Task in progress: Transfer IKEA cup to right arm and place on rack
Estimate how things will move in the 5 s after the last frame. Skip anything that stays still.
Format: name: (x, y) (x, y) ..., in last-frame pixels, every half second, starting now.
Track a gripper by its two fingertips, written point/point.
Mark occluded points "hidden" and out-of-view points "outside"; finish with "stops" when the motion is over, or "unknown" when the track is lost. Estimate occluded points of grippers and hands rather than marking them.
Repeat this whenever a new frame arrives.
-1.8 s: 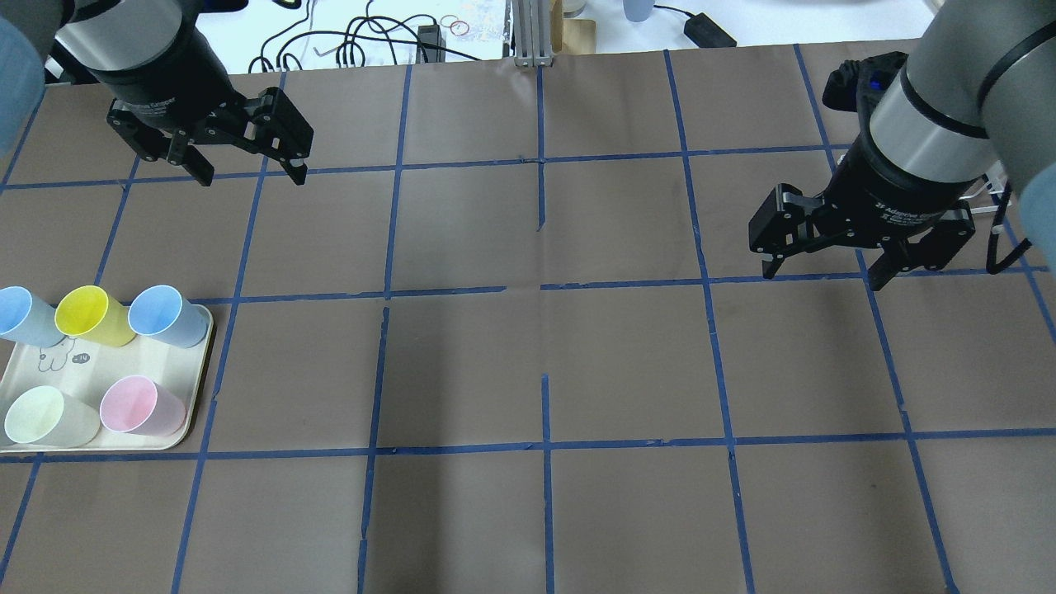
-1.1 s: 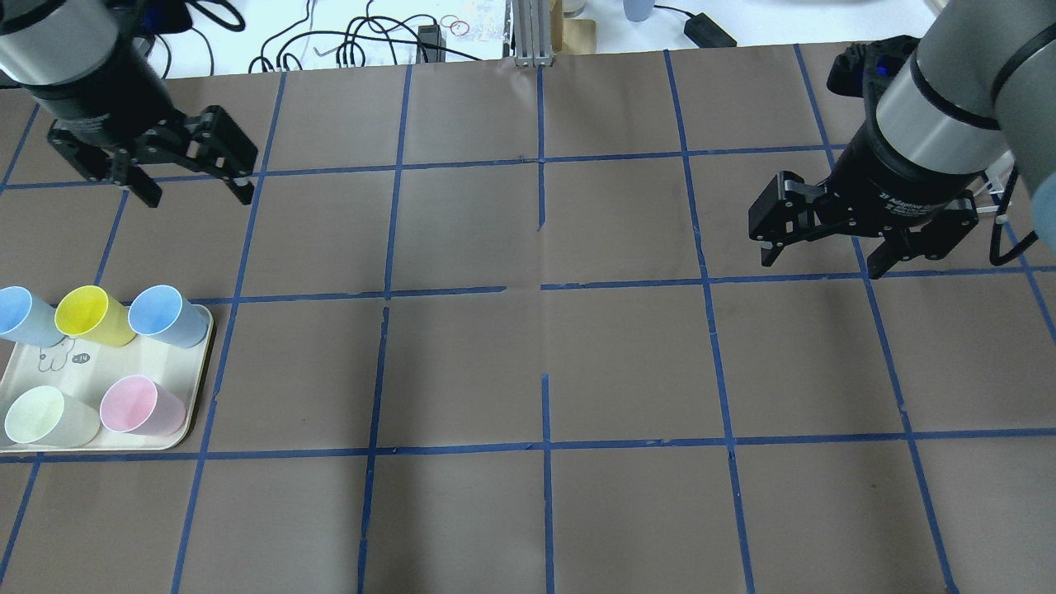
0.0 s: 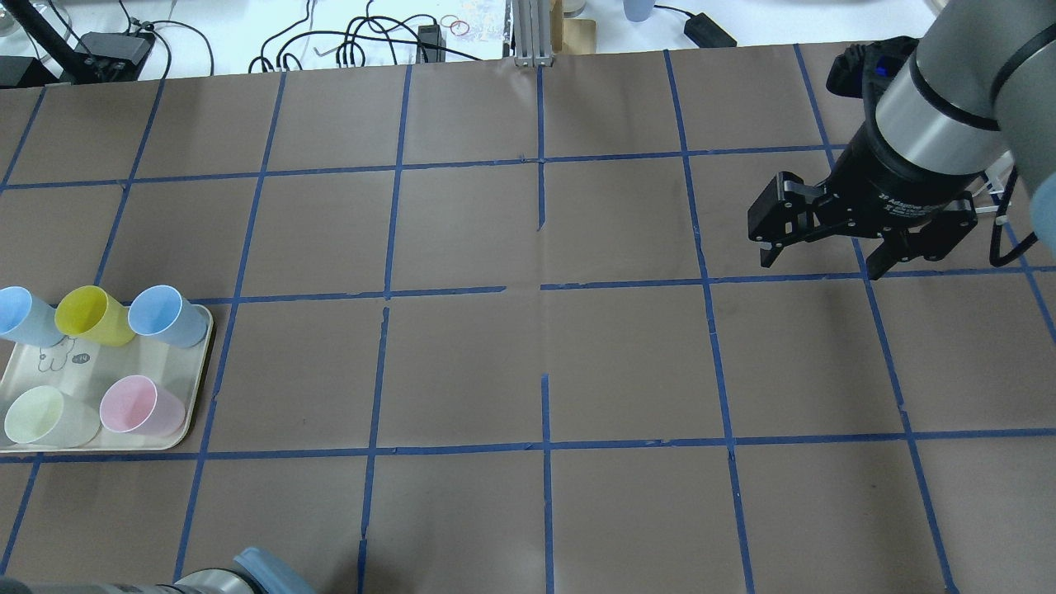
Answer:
white plastic cup: hidden hidden hidden hidden hidden hidden hidden hidden hidden (152, 211) (245, 180)
robot's left gripper: outside outside outside outside outside outside outside outside outside (78, 222)/(79, 222) (230, 188)/(230, 186)
robot's right gripper: (770, 257)/(867, 269) (769, 258)/(866, 270) (731, 252)/(823, 270) (603, 197)/(676, 240) (544, 124)/(595, 199) (566, 72)/(581, 167) (569, 84)/(571, 175) (570, 73)/(565, 166) stops

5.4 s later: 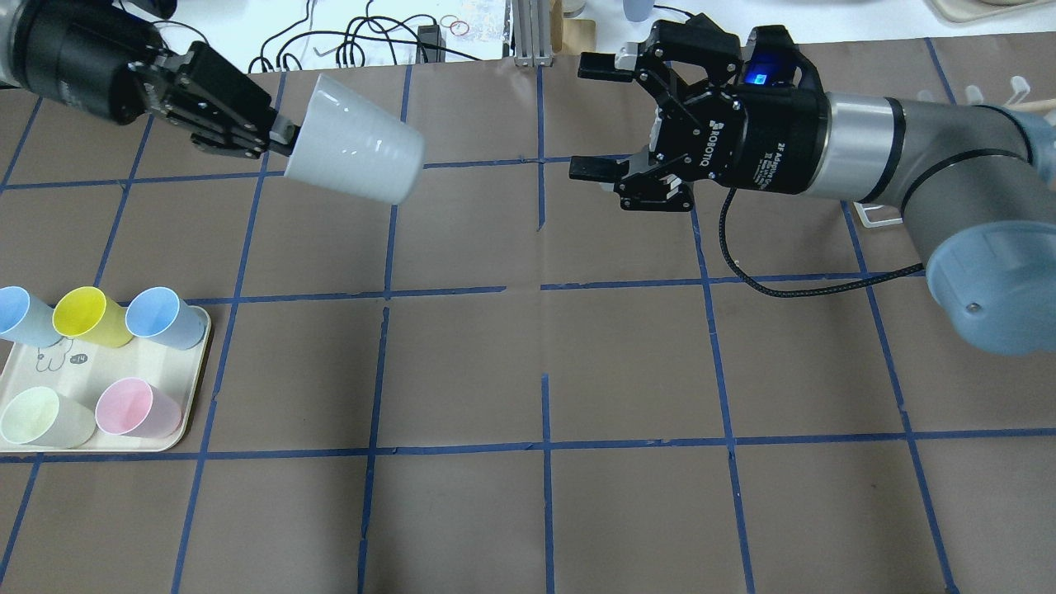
white plastic cup: (353, 144) (435, 121) (493, 111) (515, 121) (522, 126) (525, 127) (525, 126) (527, 122) (559, 97) (608, 87) (697, 151)
robot's left gripper: (352, 152)/(352, 150) (420, 146)/(420, 144) (468, 132)/(468, 129) (486, 149)/(486, 147) (492, 153)/(493, 151) (494, 154)/(494, 152) (494, 152)/(494, 150) (493, 152)/(494, 147) (468, 163)/(471, 111) (430, 193)/(447, 137) (367, 237)/(418, 209)
robot's right gripper: (578, 69)/(571, 162) (579, 65)/(571, 162) (578, 63)/(569, 166) (574, 58)/(564, 169) (571, 61)/(561, 176) (566, 71)/(557, 182) (558, 82)/(551, 174) (556, 83)/(550, 168) (568, 69)/(560, 154) (650, 40)/(637, 123) (708, 120)/(728, 181)

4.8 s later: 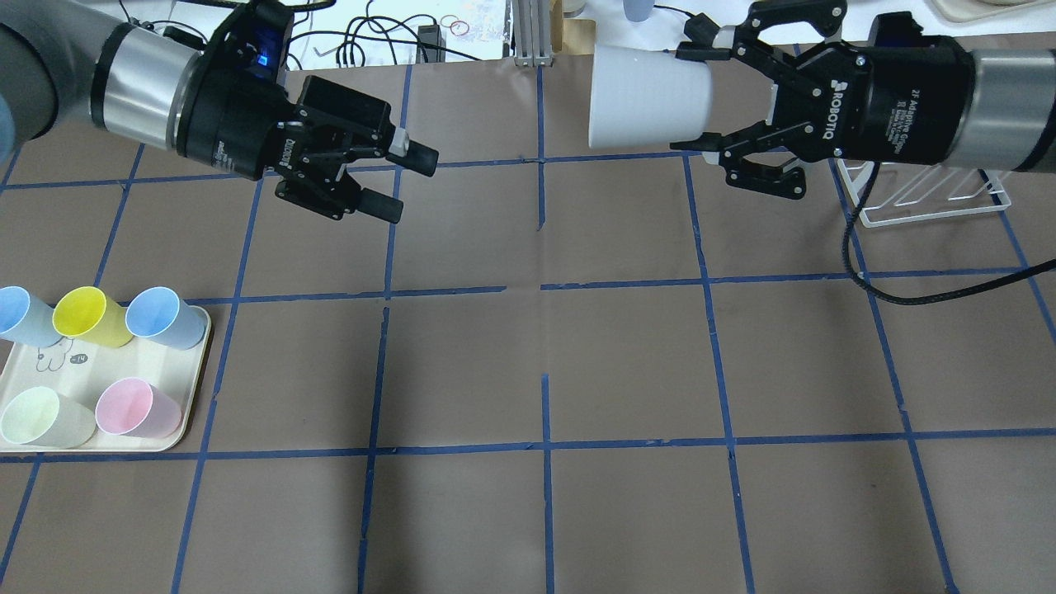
white plastic cup: (648, 96) (746, 206) (860, 238) (944, 210) (986, 167) (988, 146) (980, 148) (970, 154) (959, 165) (949, 176) (938, 187)
robot's left gripper: (399, 219)/(434, 177) (344, 232)/(406, 218) (298, 204)/(374, 200) (258, 190)/(342, 188) (235, 200)/(321, 198) (232, 200)/(319, 197) (223, 196)/(310, 190) (220, 198)/(307, 192) (219, 203)/(306, 197) (210, 204)/(298, 196) (206, 208)/(294, 200)
robot's right gripper: (682, 70)/(681, 145) (749, 167)/(786, 210) (848, 207)/(901, 213) (932, 183)/(989, 179) (984, 140)/(1041, 134) (984, 118)/(1039, 111) (977, 120)/(1030, 113) (965, 128)/(1016, 122) (953, 142)/(1002, 137) (938, 157)/(984, 153) (934, 164)/(980, 159)

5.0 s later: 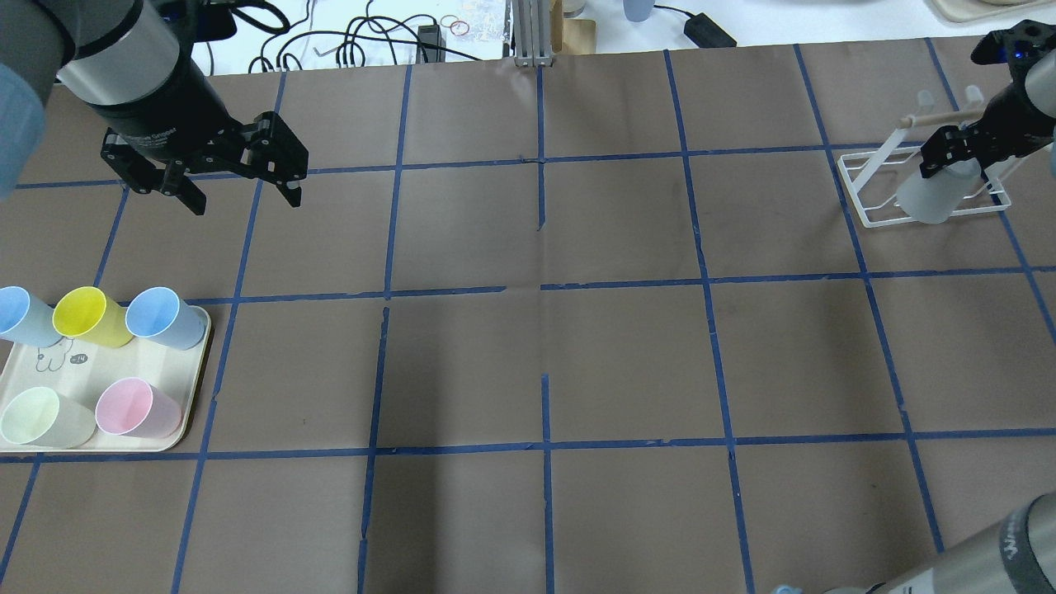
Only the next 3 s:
robot's right gripper: (934, 164)/(980, 160) (930, 160)/(996, 154) (950, 152)/(1022, 148) (928, 177)/(1014, 183) (820, 195)/(911, 194) (750, 229)/(843, 228) (755, 256)/(849, 257)

